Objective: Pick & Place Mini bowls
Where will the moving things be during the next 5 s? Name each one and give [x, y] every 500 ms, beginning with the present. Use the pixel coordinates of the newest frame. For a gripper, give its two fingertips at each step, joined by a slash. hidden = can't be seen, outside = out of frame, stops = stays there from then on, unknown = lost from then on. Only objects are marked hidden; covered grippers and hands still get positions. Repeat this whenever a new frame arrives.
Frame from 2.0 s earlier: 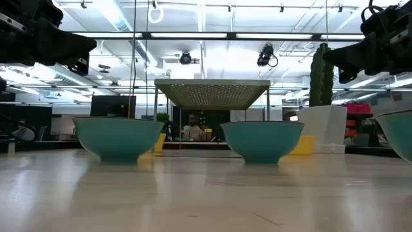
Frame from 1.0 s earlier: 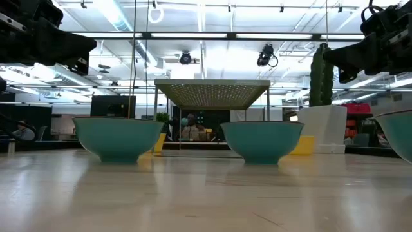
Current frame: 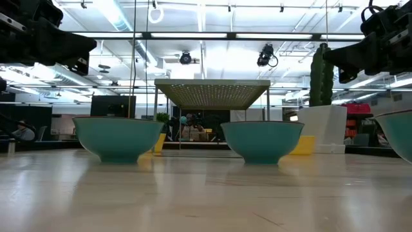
robot's right gripper: [324, 54]/[323, 55] [324, 54]/[323, 55] [324, 54]/[323, 55] [324, 54]/[323, 55] [324, 54]/[323, 55] [324, 54]/[323, 55] [324, 45]/[323, 46] outside outside outside outside

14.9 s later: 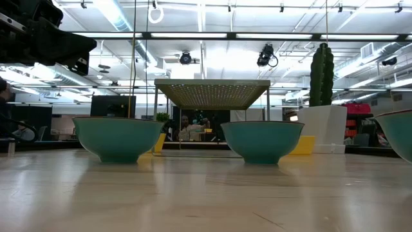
small yellow bowl: hidden hidden hidden [265, 0] [234, 10] [219, 31] [221, 41] [219, 39] [219, 40] [212, 35] [211, 45]
robot's right gripper: outside outside outside outside [240, 14]/[240, 14] [232, 39]/[232, 39] [235, 45]/[235, 45] [233, 43]/[233, 43] [235, 45]/[235, 45] [227, 35]/[227, 35] [226, 51]/[226, 51]

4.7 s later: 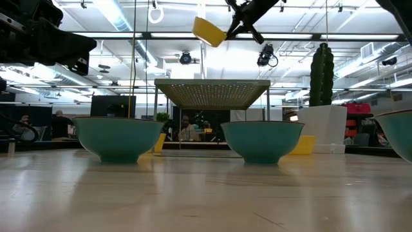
small yellow bowl: [209, 32] [212, 54] [215, 77] [216, 87] hidden hidden hidden hidden hidden hidden hidden
robot's right gripper: [224, 37]/[224, 37] [227, 61]/[227, 61] [230, 77]/[230, 77] [230, 86]/[230, 86] [231, 87]/[231, 87] [228, 89]/[229, 89] [227, 84]/[232, 87] [234, 58]/[238, 62] [244, 43]/[248, 47] [251, 28]/[254, 33] [280, 31]/[282, 36]

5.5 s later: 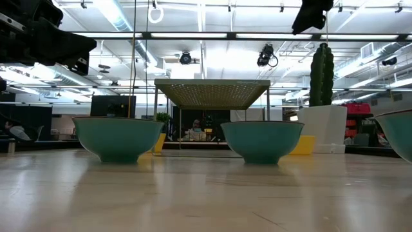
robot's right gripper: [292, 29]/[292, 34] [294, 37]/[291, 40] [297, 47]/[293, 49] [304, 66]/[299, 68] [316, 93]/[309, 94] [313, 87]/[300, 85] [325, 85]/[311, 81] [333, 88]/[317, 83] [326, 87]/[311, 82] [320, 97]/[307, 91] [320, 107]/[307, 101]

